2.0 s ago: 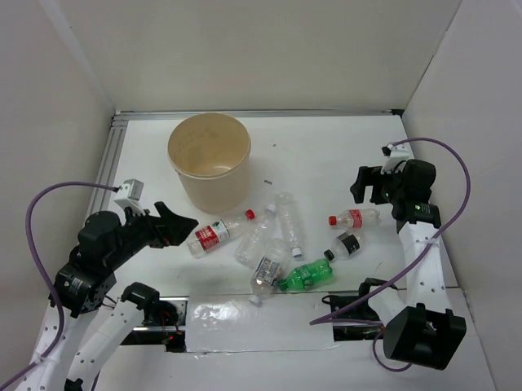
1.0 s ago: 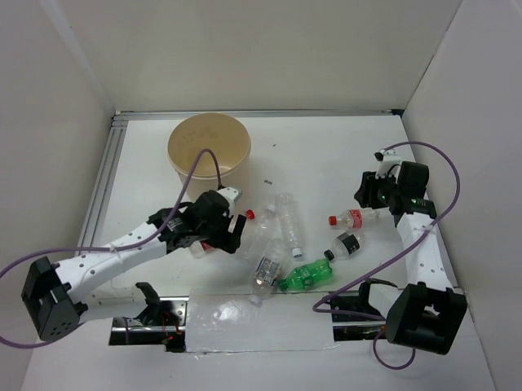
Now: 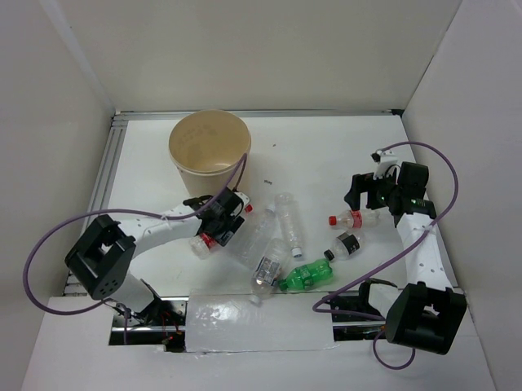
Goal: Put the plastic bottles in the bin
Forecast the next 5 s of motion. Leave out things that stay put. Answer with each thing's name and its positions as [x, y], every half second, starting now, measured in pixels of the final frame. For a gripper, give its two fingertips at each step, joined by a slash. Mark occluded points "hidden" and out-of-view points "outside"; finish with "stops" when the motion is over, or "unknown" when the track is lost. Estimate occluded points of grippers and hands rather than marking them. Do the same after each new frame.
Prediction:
large red-label bottle: [220, 233] [253, 212] [223, 128] [202, 116] [218, 157] stops
clear unlabelled bottle: [290, 225] [300, 224] [315, 225] [320, 225] [323, 218] [326, 193] [273, 116] [206, 132] [201, 163] [201, 163] hidden
clear unlabelled bottle: [257, 237] [254, 240] [255, 240] [259, 240] [259, 240] [259, 240] [259, 240] [259, 240] [261, 238] [283, 188] [222, 113]
robot's left gripper: [208, 226]/[223, 238] [235, 224]/[243, 232] [230, 145]/[243, 150] [177, 117]/[207, 116] [195, 128]/[227, 132] [233, 244]/[257, 261] [230, 257]/[256, 268] [232, 250]/[259, 259] [238, 242]/[261, 251] [263, 224]/[276, 231] [208, 127]/[224, 124]
robot's right gripper: [346, 197]/[370, 192] [349, 197]/[359, 194] [321, 206]/[338, 196] [317, 205]/[338, 199] [311, 209]/[330, 204] [310, 185]/[319, 182] [256, 98]/[263, 84] [190, 126]/[200, 103] [291, 112]/[308, 96] [341, 185]/[346, 181] [340, 205]/[356, 191]

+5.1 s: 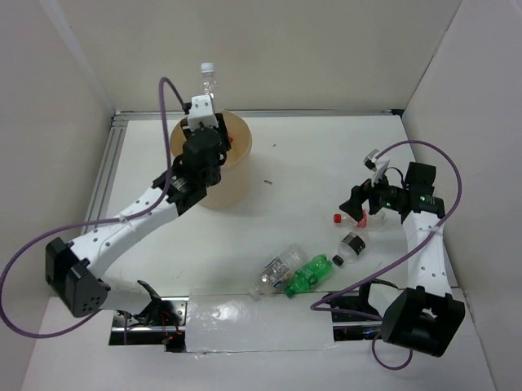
clear unlabelled bottle: [210, 100] hidden hidden [209, 147] [209, 147] [209, 147] [209, 147] [209, 147] hidden hidden [207, 145]
clear bottle with blue and white label: [279, 270] [279, 270] [279, 270] [279, 270] [279, 272] [278, 274] [279, 249] [258, 174] hidden hidden [223, 147]
small red-label bottle: [359, 218] [359, 218] [357, 217] [348, 192] [285, 175] [219, 162] stops
green bottle: [309, 275] [309, 275] [309, 275] [310, 275] [310, 275] [309, 275] [316, 277] [312, 272] [312, 272] [308, 259] [299, 233]
small black-label bottle: [351, 247] [351, 247] [357, 257] [363, 267] stops
robot's left gripper: [202, 127]/[220, 124] [208, 130]/[240, 132] [251, 242]/[273, 262] [258, 267]/[280, 287] [258, 274]/[281, 292] [251, 276]/[275, 291] [265, 273]/[282, 283] [233, 192]/[256, 193] [172, 139]/[197, 131] [180, 168]/[213, 165] [201, 247]/[224, 252]
robot's right gripper: [340, 206]/[358, 190] [353, 222]/[363, 197] [351, 233]/[355, 209] [342, 205]/[345, 188] [220, 138]/[221, 113] [213, 136]/[222, 110] [328, 161]/[339, 145] [338, 226]/[340, 218] [321, 263]/[316, 235] [324, 281]/[317, 256] [310, 238]/[309, 219]

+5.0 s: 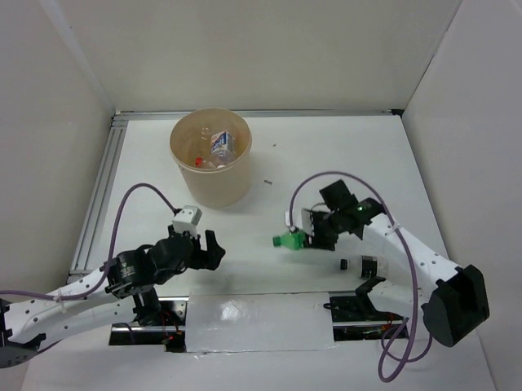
green bottle: [301, 239] [245, 136] [188, 132] [192, 134] stops
small black-label bottle: [364, 266] [364, 266] [364, 266] [364, 266] [364, 266] [364, 266] [364, 263] [345, 250] [289, 189] [232, 145] hidden
robot's left gripper: [200, 245]/[224, 250] [218, 260]/[239, 265] [226, 259]/[246, 268] [271, 251]/[291, 268] [334, 247]/[348, 271] [339, 257]/[347, 281] [349, 258]/[353, 271] [331, 253]/[336, 263] [281, 203]/[292, 211] [204, 162]/[217, 162] [192, 160]/[223, 159]
robot's right gripper: [313, 247]/[312, 228] [247, 128]/[254, 105] [204, 144]/[214, 117] [306, 101]/[306, 101] [384, 172]/[407, 164] [376, 177]/[396, 167] [375, 178]/[394, 168] [372, 179]/[388, 170] [374, 169]/[382, 164] [366, 180]/[380, 169] [363, 189]/[383, 171]

